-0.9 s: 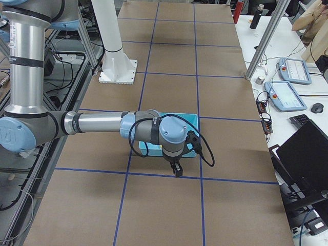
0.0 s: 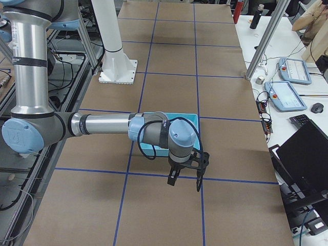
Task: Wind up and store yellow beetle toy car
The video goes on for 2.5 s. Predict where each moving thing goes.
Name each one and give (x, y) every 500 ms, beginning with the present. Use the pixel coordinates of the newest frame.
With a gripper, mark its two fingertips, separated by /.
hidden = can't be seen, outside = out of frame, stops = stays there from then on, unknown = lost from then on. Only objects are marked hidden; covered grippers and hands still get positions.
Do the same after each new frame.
robot's right gripper: (180, 162)/(173, 181) (179, 168)/(172, 187) (184, 179)/(180, 199) (189, 172)/(185, 192) (191, 159)/(188, 177) (188, 154)/(185, 172)

